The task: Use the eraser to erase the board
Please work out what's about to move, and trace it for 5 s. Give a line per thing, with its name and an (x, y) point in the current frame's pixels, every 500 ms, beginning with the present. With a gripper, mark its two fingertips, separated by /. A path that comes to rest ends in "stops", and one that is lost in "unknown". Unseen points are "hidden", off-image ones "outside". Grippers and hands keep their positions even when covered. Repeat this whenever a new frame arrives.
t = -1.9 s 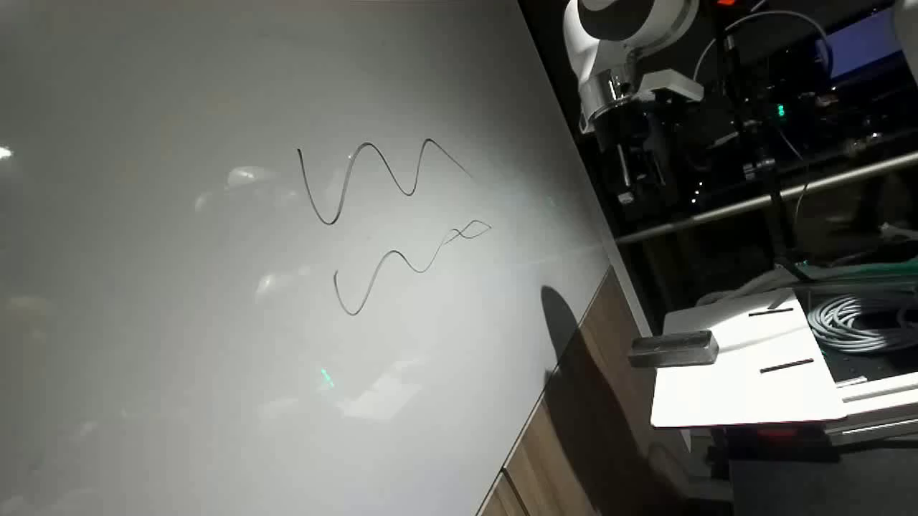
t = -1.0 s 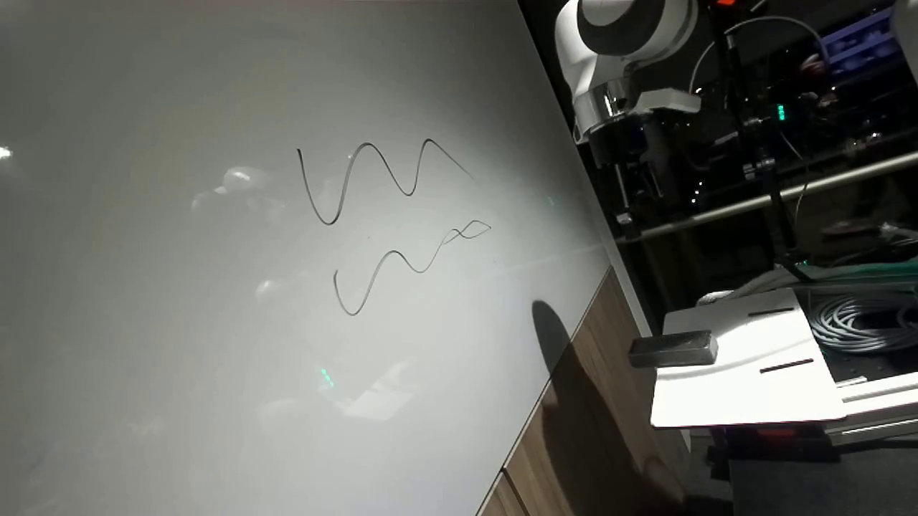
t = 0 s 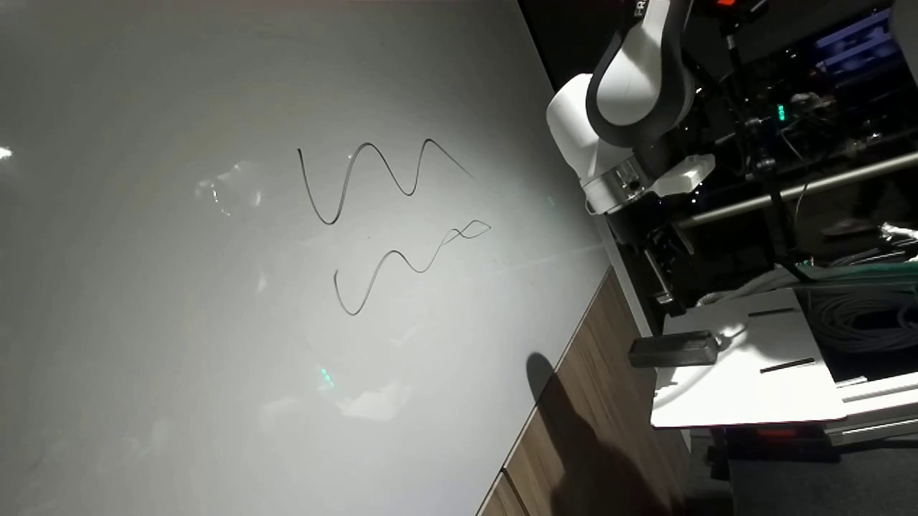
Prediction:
black whiteboard eraser: (674, 350) (674, 350) (674, 350) (674, 350) (674, 350) (674, 350) (674, 350) (674, 350) (668, 348) (588, 331) (459, 289)
gripper: (693, 287)/(681, 314) (701, 307)/(706, 337) (674, 312)/(682, 345) (667, 314)/(663, 350) (683, 324)/(675, 362) (685, 327)/(674, 364) (689, 324)/(676, 361) (693, 334)/(683, 360) (687, 336)/(679, 357) (627, 320)/(620, 341) (482, 284)/(469, 306)

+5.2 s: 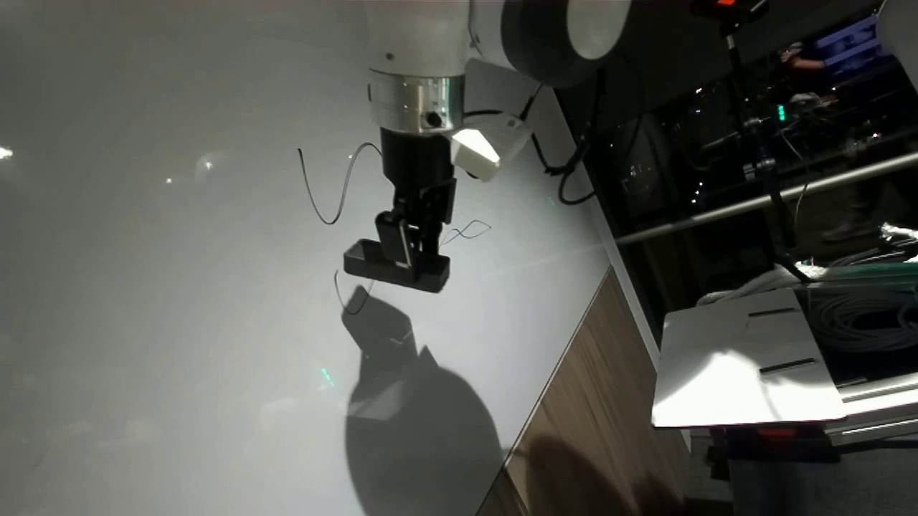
black whiteboard eraser: (397, 267) (315, 203) (310, 182) (335, 170) (401, 156) (465, 143) (490, 167) (489, 182) (484, 164) (471, 169) (420, 172)
gripper: (429, 258)/(411, 279) (343, 200)/(319, 218) (345, 182)/(323, 200) (354, 186)/(331, 201) (416, 182)/(398, 194) (482, 149)/(466, 159) (506, 171)/(491, 179) (503, 197)/(490, 206) (500, 171)/(487, 180) (483, 180)/(471, 189) (454, 186)/(442, 196)

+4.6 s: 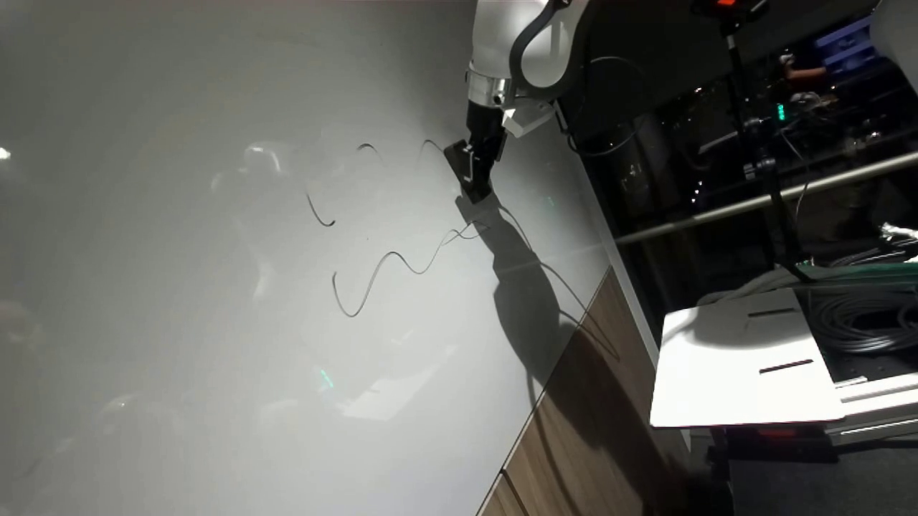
black whiteboard eraser: (468, 171) (408, 172) (349, 174) (308, 192) (311, 209) (347, 185) (402, 142) (447, 133) (474, 145) (471, 193) (449, 241)
gripper: (481, 182)/(469, 191) (444, 185)/(432, 196) (375, 179)/(360, 192) (333, 202)/(315, 219) (336, 225)/(319, 244) (374, 198)/(360, 216) (424, 145)/(411, 160) (478, 128)/(468, 141) (489, 143)/(478, 156) (484, 204)/(473, 218) (481, 251)/(472, 267)

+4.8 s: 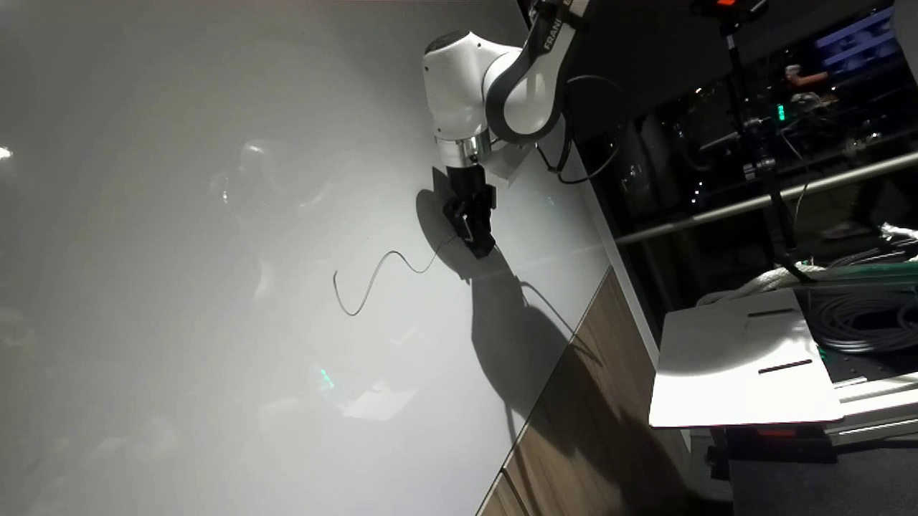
black whiteboard eraser: (469, 226) (420, 263) (370, 300) (347, 322) (369, 294) (413, 258) (460, 221) (503, 189) (490, 221) (472, 208) (467, 195)
gripper: (484, 232)/(474, 246) (461, 279)/(451, 297) (393, 301)/(381, 325) (372, 320)/(359, 348) (389, 297)/(376, 323) (445, 238)/(434, 257) (499, 201)/(489, 215) (515, 193)/(504, 205) (503, 229)/(493, 242) (482, 215)/(472, 229) (482, 193)/(472, 207)

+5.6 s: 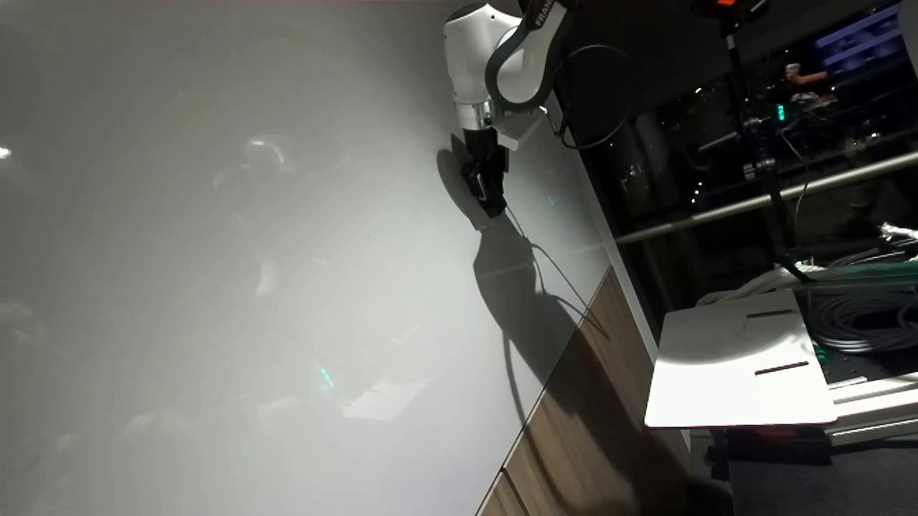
black whiteboard eraser: (483, 189) (475, 205) (458, 201) (474, 205) (490, 209) (556, 242) (627, 278) (666, 303) (675, 314) (677, 326) (678, 337)
gripper: (497, 195)/(487, 208) (490, 215)/(482, 229) (471, 205)/(465, 221) (468, 201)/(461, 217) (502, 212)/(494, 226) (575, 222)/(571, 236) (653, 274)/(652, 288) (692, 298)/(691, 313) (700, 306)/(700, 322) (702, 317)/(701, 333) (703, 325)/(702, 342)

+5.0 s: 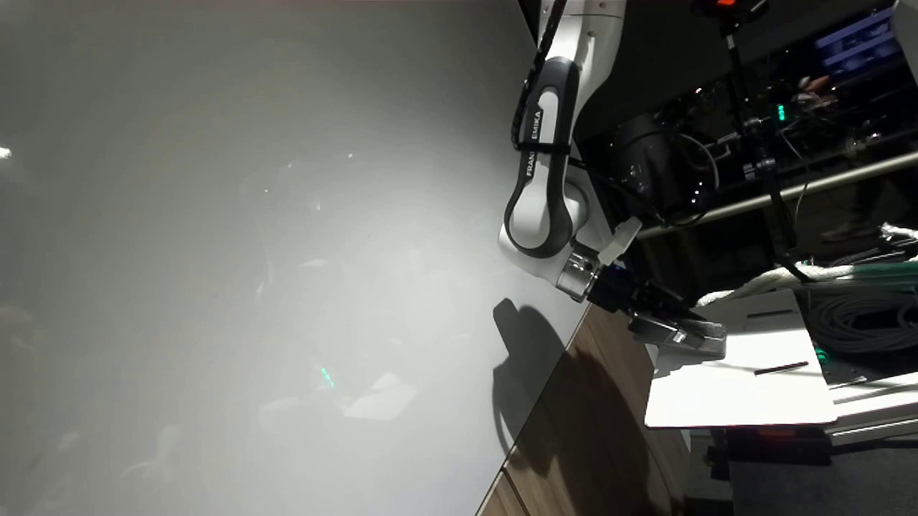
black whiteboard eraser: (678, 337) (674, 349) (671, 353) stops
gripper: (703, 325)/(702, 342) (697, 325)/(695, 350) (691, 326)/(688, 354) (678, 329)/(678, 357) (677, 329)/(681, 357) (684, 322)/(691, 349) (702, 327)/(712, 354) (703, 333)/(716, 361) (689, 325)/(700, 352) (634, 290)/(635, 313) (613, 258)/(610, 276)

